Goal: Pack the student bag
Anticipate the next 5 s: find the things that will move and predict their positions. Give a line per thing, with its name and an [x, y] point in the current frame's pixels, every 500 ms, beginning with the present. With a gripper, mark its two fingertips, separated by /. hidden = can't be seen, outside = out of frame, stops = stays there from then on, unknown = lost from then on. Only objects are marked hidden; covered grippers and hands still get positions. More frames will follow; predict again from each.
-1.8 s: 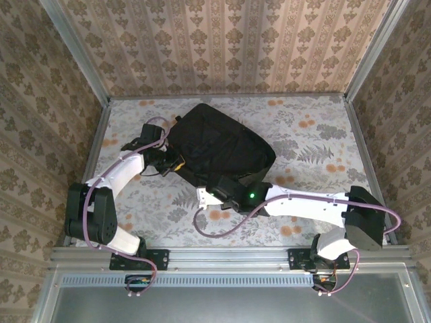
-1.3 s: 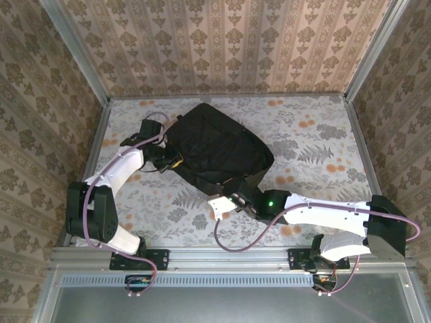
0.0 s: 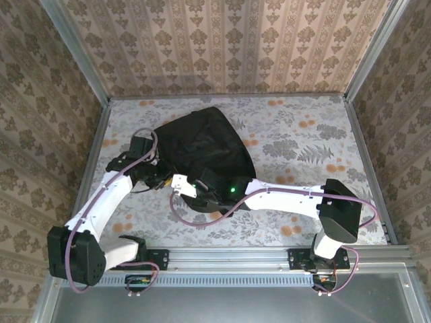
black backpack: [205, 157] [205, 157] [201, 157] [201, 156] [200, 155] [199, 154] [196, 155] [194, 156] [193, 156] stops
left gripper: [174, 178]/[172, 174] [176, 180]/[173, 175] [172, 177]/[169, 172] [170, 170]/[167, 165] [167, 162]/[164, 158] [165, 162]/[163, 158] [165, 173]/[163, 169] [166, 184]/[162, 179] [163, 185]/[160, 181] [161, 184]/[158, 180] [159, 188]/[159, 182]
right gripper: [185, 188]/[187, 185] [185, 188]/[187, 185] [195, 197]/[197, 194] [186, 197]/[189, 194] [178, 197]/[180, 194] [173, 197]/[175, 193] [173, 196]/[175, 192] [173, 195]/[176, 191] [188, 192]/[190, 188] [206, 189]/[208, 185] [206, 189]/[208, 185]

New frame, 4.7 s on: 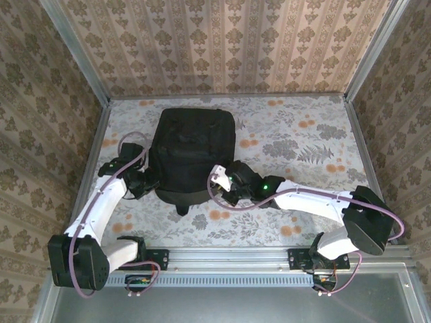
black backpack: [192, 156] [189, 155] [186, 153] [183, 151] [183, 151] [183, 151] [183, 149] [191, 150] [205, 152] [218, 155] [221, 155]
left gripper: [160, 184]/[157, 180] [158, 192]/[160, 183] [156, 199]/[162, 186] [154, 207]/[165, 189] [161, 197]/[163, 189] [163, 193]/[162, 188] [165, 192]/[163, 188] [160, 183]/[163, 180] [151, 169]/[163, 168] [141, 155]/[164, 155] [137, 152]/[162, 152]
right gripper: [213, 188]/[215, 184] [201, 189]/[203, 186] [188, 191]/[190, 188] [176, 192]/[178, 189] [181, 195]/[183, 191] [189, 191]/[191, 188] [203, 179]/[205, 175] [223, 166]/[233, 163] [247, 155]/[271, 153] [271, 144]/[309, 143] [278, 144]/[317, 143]

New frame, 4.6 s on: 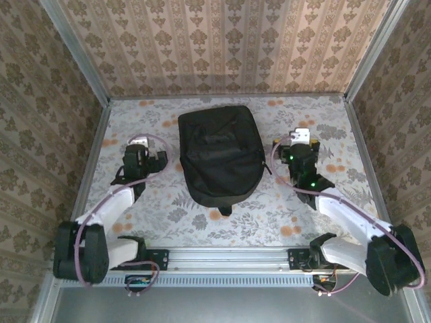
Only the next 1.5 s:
right gripper: [275, 141]/[317, 141] [279, 145]/[318, 144] [282, 148]/[319, 147] [285, 151]/[320, 149]

